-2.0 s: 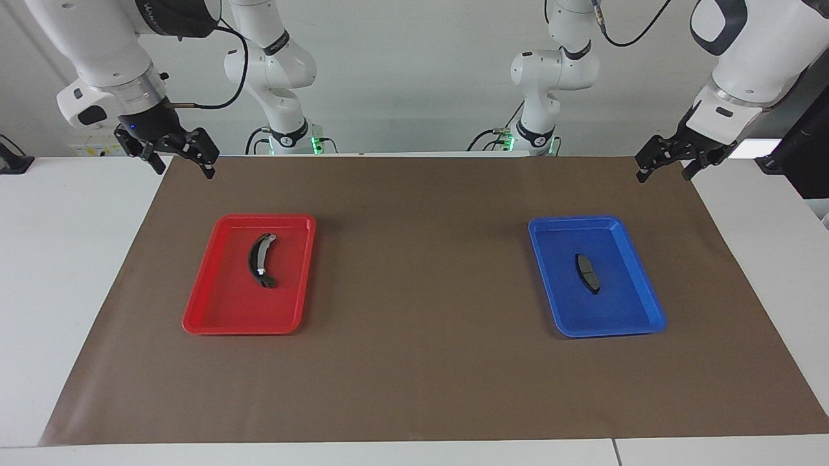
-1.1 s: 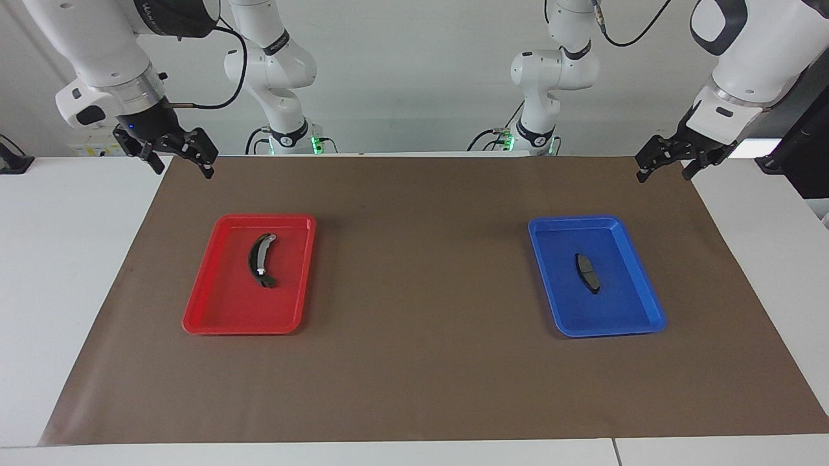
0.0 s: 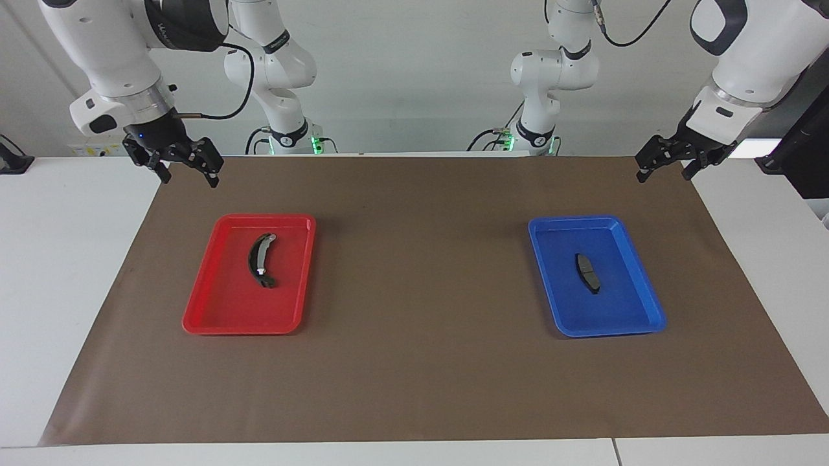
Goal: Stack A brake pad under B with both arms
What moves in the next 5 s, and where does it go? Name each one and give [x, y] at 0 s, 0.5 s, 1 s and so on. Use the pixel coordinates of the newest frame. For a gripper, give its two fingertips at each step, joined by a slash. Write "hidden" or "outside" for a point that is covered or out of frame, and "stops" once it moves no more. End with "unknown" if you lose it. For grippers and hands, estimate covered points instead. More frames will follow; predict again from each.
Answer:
curved dark brake shoe: [262, 260] [262, 260] [262, 260] [262, 260] [262, 260] [262, 260] [261, 260] [255, 262] [245, 255] [245, 244] [267, 240]
small flat dark brake pad: [588, 272] [588, 272] [588, 272] [588, 272] [588, 272] [588, 272] [588, 272] [591, 271] [539, 269] [459, 270] [439, 272]
robot's left gripper: [644, 178]/[687, 175] [644, 178]/[687, 175] [642, 177]/[685, 174] [635, 183]/[677, 181] [594, 233]/[630, 231] [576, 264]/[608, 263] [574, 268]/[600, 266] [582, 270]/[595, 268] [537, 261]/[551, 260] [446, 264]/[461, 264] [425, 265]/[443, 266]
robot's right gripper: [168, 179]/[212, 184] [168, 179]/[213, 184] [183, 194]/[225, 197] [222, 241]/[261, 238] [229, 255]/[265, 250] [234, 259]/[269, 255] [239, 261]/[271, 257] [245, 263]/[261, 261] [236, 255]/[253, 255] [233, 237]/[251, 236] [247, 234]/[265, 233]

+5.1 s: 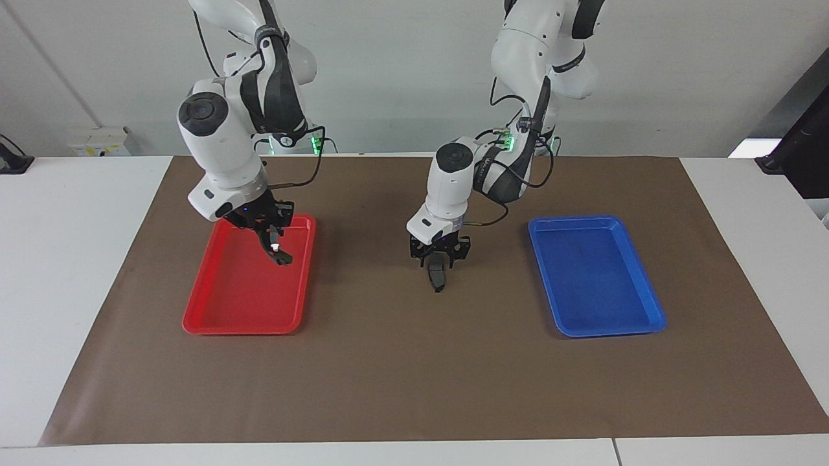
curved dark brake shoe: [273, 239] [314, 246] [376, 256] [420, 268] [434, 268] stops
robot's left gripper: [422, 265]/[446, 266] [466, 256]/[503, 255] [572, 237]/[612, 237] [612, 196]/[655, 196] [628, 184]/[670, 184] [635, 186]/[677, 185] [655, 186]/[696, 184] [653, 185]/[695, 183] stops
robot's right gripper: [261, 234]/[279, 233] [302, 243]/[320, 242] [365, 252]/[382, 252] [408, 266]/[424, 266] [421, 267]/[437, 267] [418, 269]/[434, 269] [419, 270]/[434, 270] [409, 270]/[443, 270] [348, 264]/[387, 268] [249, 226]/[291, 233] [179, 175]/[223, 184]

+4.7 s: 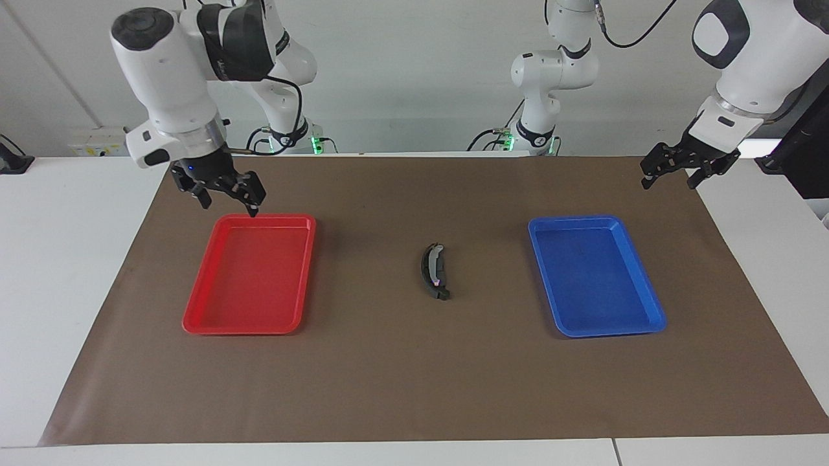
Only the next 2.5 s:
robot's right gripper: [210, 206]/[253, 214] [162, 165]/[207, 172] [156, 162]/[202, 169] [165, 162]/[212, 167] stops

